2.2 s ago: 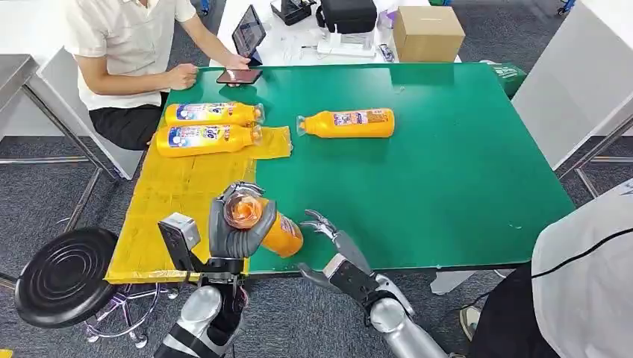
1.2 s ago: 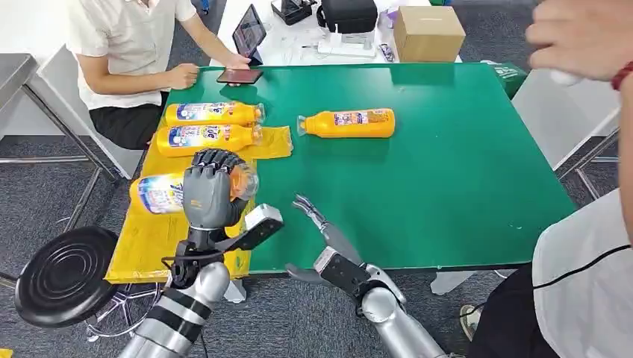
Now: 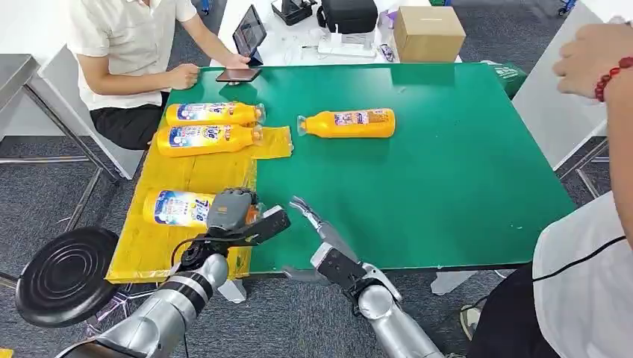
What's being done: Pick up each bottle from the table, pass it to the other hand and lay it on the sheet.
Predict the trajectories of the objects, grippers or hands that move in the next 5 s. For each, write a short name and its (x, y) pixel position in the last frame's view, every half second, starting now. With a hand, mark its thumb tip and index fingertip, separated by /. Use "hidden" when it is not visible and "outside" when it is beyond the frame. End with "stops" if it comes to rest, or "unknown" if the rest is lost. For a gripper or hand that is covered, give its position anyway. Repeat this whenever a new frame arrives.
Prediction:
orange detergent bottle: (200, 210) (214, 211) (213, 214) (214, 214) (214, 214) (214, 214) (212, 206) (207, 185) (200, 160) stops
orange detergent bottle: (348, 124) (348, 124) (348, 124) (351, 126) (359, 163) (357, 210) (348, 208) stops
left robot hand: (249, 218)/(252, 194) (284, 224)/(280, 186) (291, 222)/(267, 165) (273, 208)/(231, 159) (268, 221)/(226, 176) (285, 233)/(238, 182) (296, 236)/(254, 185) (307, 244)/(271, 190) (309, 245)/(274, 191) (313, 245)/(278, 189) (315, 242)/(281, 187)
right robot hand: (283, 270)/(291, 202) (284, 270)/(295, 203) (297, 264)/(316, 200) (342, 243)/(370, 198) (386, 227)/(413, 190) (376, 232)/(399, 182) (369, 233)/(378, 189) (365, 232)/(372, 189) (363, 232)/(375, 186) (363, 229)/(374, 183) (362, 224)/(372, 182)
seated person's hand, left in image: (198, 68)/(198, 75) (198, 68)/(198, 75) (214, 58)/(218, 67) (270, 76)/(281, 87) (318, 152)/(330, 161) (284, 191)/(287, 208) (235, 189)/(227, 213) (230, 174)/(226, 194) (201, 118)/(209, 138) (181, 54)/(185, 64) (193, 57)/(197, 65)
human hand with red bead bracelet: (596, 30)/(576, 35) (623, 14)/(604, 20) outside outside outside outside outside outside outside outside (629, 8)/(623, 30)

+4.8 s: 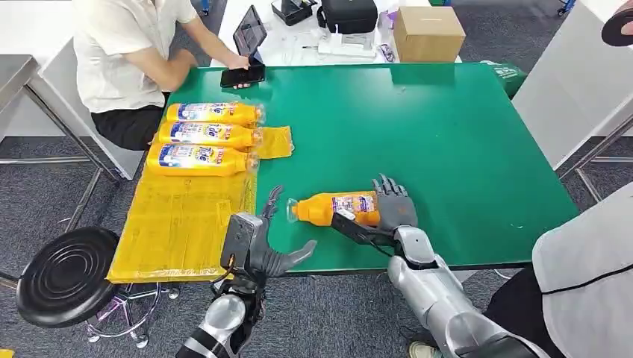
orange detergent bottle: (349, 209) (349, 202) (336, 195) (320, 193) (303, 199) (285, 204) (273, 209) (259, 208) (250, 209) (229, 206) (173, 205)
black smartphone: (242, 75) (243, 77) (241, 78) (243, 76) (243, 75) (243, 74) (243, 74) (243, 74) (242, 74) (213, 47) hidden
left robot hand: (315, 242)/(282, 187) (315, 240)/(280, 187) (312, 236)/(276, 184) (289, 221)/(247, 184) (291, 222)/(247, 185) (293, 222)/(247, 186) (299, 226)/(257, 194) (289, 224)/(251, 193) (280, 222)/(244, 192) (257, 213)/(234, 185) (208, 207)/(178, 190)
right robot hand: (362, 226)/(374, 180) (361, 220)/(369, 185) (352, 214)/(362, 186) (332, 231)/(346, 196) (315, 237)/(329, 200) (299, 243)/(312, 204) (290, 252)/(302, 206) (281, 253)/(293, 206) (274, 253)/(288, 207) (274, 271)/(292, 211) (307, 266)/(313, 210)
seated person's hand, right in image: (247, 67)/(248, 85) (248, 69)/(250, 87) (246, 70)/(248, 88) (247, 68)/(249, 86) (248, 68)/(249, 85) (248, 67)/(249, 84) (248, 67)/(249, 84) (248, 67)/(249, 84) (247, 66)/(248, 84) (216, 43)/(220, 54) outside
human hand with red bead bracelet: (629, 8)/(623, 30) outside (630, 35)/(617, 52) outside outside (632, 58)/(624, 66) outside outside outside (628, 43)/(602, 67) (600, 69)/(545, 83)

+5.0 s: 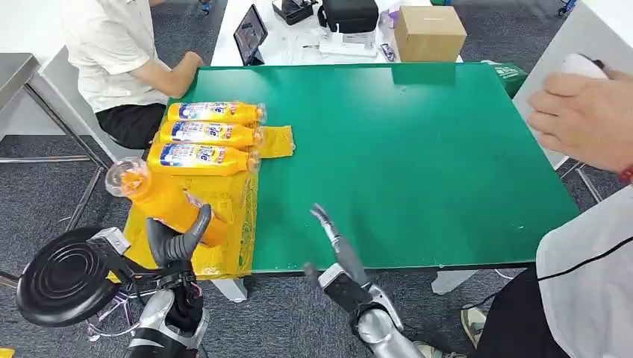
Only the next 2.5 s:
orange detergent bottle: (173, 205) (215, 213) (229, 218) (245, 219) stops
left robot hand: (208, 207)/(178, 190) (226, 225)/(211, 195) (234, 227)/(231, 197) (247, 231)/(252, 191) (252, 233)/(258, 194) (265, 238)/(238, 180)
right robot hand: (307, 266)/(313, 210) (334, 244)/(331, 195) (331, 236)/(325, 187) (333, 236)/(328, 187) (334, 237)/(330, 191) (336, 240)/(335, 191)
seated person's hand, right in image: outside (243, 5)/(253, 3) (210, 20)/(203, 32) (186, 61)/(179, 67) stops
human hand with red bead bracelet: (600, 69)/(545, 83) (549, 71)/(512, 78) (542, 90)/(512, 106) (601, 72)/(577, 80) (625, 12)/(599, 24) outside

